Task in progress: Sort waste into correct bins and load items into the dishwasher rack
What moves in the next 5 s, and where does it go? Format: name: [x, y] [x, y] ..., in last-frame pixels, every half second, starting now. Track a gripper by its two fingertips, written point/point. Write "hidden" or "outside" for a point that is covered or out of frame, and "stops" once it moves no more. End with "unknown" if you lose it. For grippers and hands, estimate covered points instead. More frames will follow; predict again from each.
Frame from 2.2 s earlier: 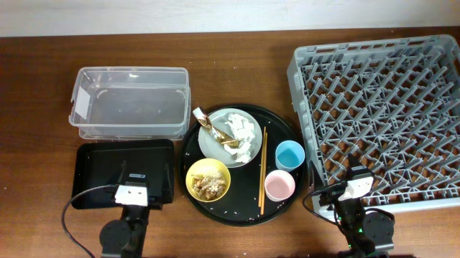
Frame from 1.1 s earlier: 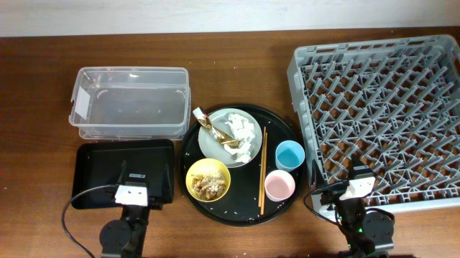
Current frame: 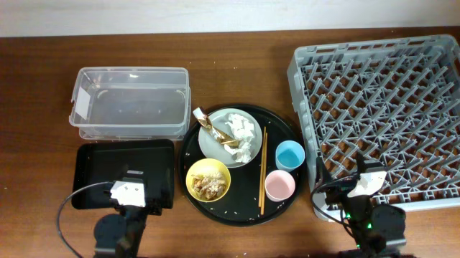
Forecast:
gold foil wrapper: [216, 130] [216, 130] [216, 130] [218, 130] [198, 111] hidden hidden hidden hidden [148, 118] [148, 118]
crumpled white napkin: [241, 136] [241, 136] [241, 136] [241, 136] [241, 136] [241, 136] [229, 126] [212, 114] [196, 102] [162, 98] [156, 106]
robot's left gripper: [129, 166]/[168, 170] [136, 153]/[174, 157] [205, 127]/[234, 134] [215, 132]/[221, 132] [206, 106]/[206, 106] [151, 99]/[166, 95] [219, 125]/[236, 128] [237, 146]/[237, 146] [182, 102]/[182, 102] [139, 92]/[144, 90] [132, 99]/[152, 94]
robot's right gripper: [319, 158]/[355, 155] [319, 160]/[357, 160] [318, 161]/[355, 162] stops

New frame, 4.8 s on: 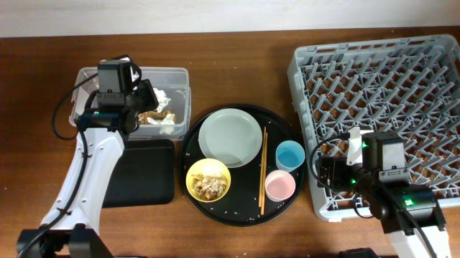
yellow bowl: [208, 180] [208, 180] [208, 180] [208, 179] [206, 177] [194, 165] [170, 162] [149, 161] [145, 154] [141, 147] [143, 142]
food scraps: [208, 186] [208, 186] [208, 186] [208, 186] hidden hidden hidden [143, 168] [140, 170] [137, 171] [135, 172]
robot's left gripper: [132, 95]/[151, 89] [152, 104]/[172, 102] [218, 155]/[236, 163] [222, 182]/[236, 188] [231, 182]/[231, 182] [222, 171]/[222, 171] [176, 157]/[176, 157] [148, 150]/[148, 150] [137, 141]/[137, 141] [133, 138]/[133, 138] [133, 136]/[133, 136]

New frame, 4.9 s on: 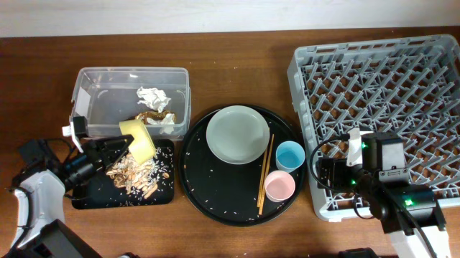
yellow bowl: [138, 141] [166, 148] [202, 169] [207, 173] stops
pink cup: [280, 186] [280, 186] [280, 186] [280, 186] [280, 186] [271, 188] [248, 135] [252, 131] [259, 138] [259, 138] [265, 141]
robot's left gripper: [133, 137]/[133, 137] [172, 146]/[172, 146] [221, 172]/[221, 172] [221, 178]/[231, 183] [249, 156]/[260, 162] [267, 186]/[267, 186] [227, 122]/[227, 122] [251, 138]/[251, 138] [252, 138]/[252, 138] [252, 139]/[252, 139] [232, 140]/[245, 138]
robot's right gripper: [317, 165]/[355, 166] [317, 165]/[355, 166] [317, 165]/[355, 165] [317, 165]/[355, 165] [317, 166]/[355, 166] [317, 168]/[355, 169] [294, 166]/[324, 158] [265, 152]/[274, 127] [265, 150]/[271, 128] [263, 149]/[267, 133] [267, 147]/[274, 140]

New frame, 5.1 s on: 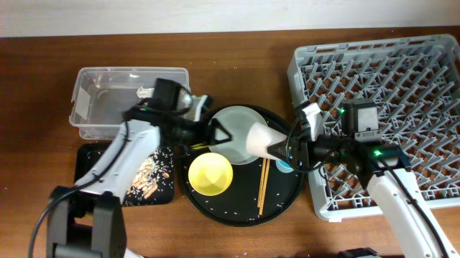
pink cup: [267, 141] [397, 108] [444, 153] [438, 164] [438, 164] hidden hidden hidden hidden hidden [438, 164]
blue cup: [290, 156] [290, 156] [290, 156] [290, 156] [290, 156] [290, 156] [289, 157] [286, 159] [272, 143] [260, 125] [264, 128]
robot's left gripper: [215, 142]/[230, 138] [162, 139]/[183, 135] [160, 140]/[181, 135] [160, 140]/[181, 135] [178, 143]/[202, 144] [202, 134]/[226, 141] [262, 134]/[283, 144] [274, 153]/[281, 157] [258, 142]/[258, 142] [256, 128]/[256, 128] [257, 129]/[257, 129]
robot's right gripper: [274, 148]/[282, 142] [400, 115]/[418, 123] [446, 145]/[459, 158] [427, 142]/[455, 172] [373, 127]/[407, 147] [355, 154]/[396, 166] [355, 155]/[396, 167] [355, 155]/[396, 167] [353, 147]/[393, 159] [287, 146]/[299, 140] [272, 148]/[279, 136]

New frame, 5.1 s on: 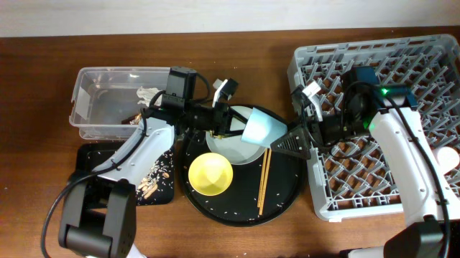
blue cup: [264, 129] [267, 126] [272, 123] [277, 122] [342, 121] [411, 136] [420, 140] [414, 142] [407, 143] stops
robot's left gripper: [257, 129]/[257, 129] [262, 127]/[262, 127] [263, 127]/[263, 127] [259, 128]/[262, 126] [181, 134]/[192, 132] [170, 129]/[181, 128] [169, 129]/[181, 128] [164, 134]/[180, 131] [163, 135]/[179, 132] [161, 136]/[177, 133] [139, 148]/[159, 143]
robot's right gripper: [272, 147]/[278, 135] [270, 144]/[275, 131] [269, 138]/[274, 125] [273, 137]/[281, 128] [364, 116]/[384, 123] [415, 133]/[433, 146] [403, 131]/[433, 154] [333, 102]/[365, 109] [260, 134]/[280, 130] [256, 160]/[275, 156] [237, 180]/[257, 175]

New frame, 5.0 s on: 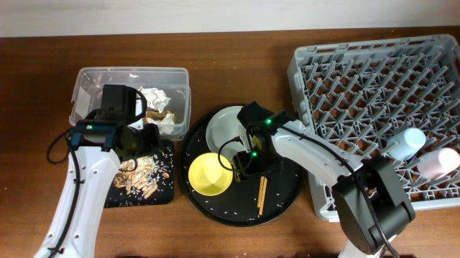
yellow bowl: [211, 174] [211, 174] [211, 177] [217, 176] [317, 99] [402, 66] [432, 86] hidden [392, 95] stops
grey plate: [238, 135] [238, 135] [238, 135] [236, 135] [235, 135] [235, 135] [235, 135] [235, 135] [235, 135] [236, 139] [234, 146]
wooden chopstick: [267, 174] [267, 174] [267, 174] [267, 172] [267, 172] [267, 172] [267, 172] [267, 172] [267, 172] [270, 171] [278, 169]
robot's right gripper: [237, 180]/[257, 175] [222, 185]/[241, 178] [228, 182]/[237, 179] [235, 180]/[235, 180] [351, 90]/[352, 91] outside [435, 96]/[436, 97] [378, 98]/[403, 101] [261, 133]/[279, 132] [266, 149]/[269, 150] [265, 148]/[269, 148]

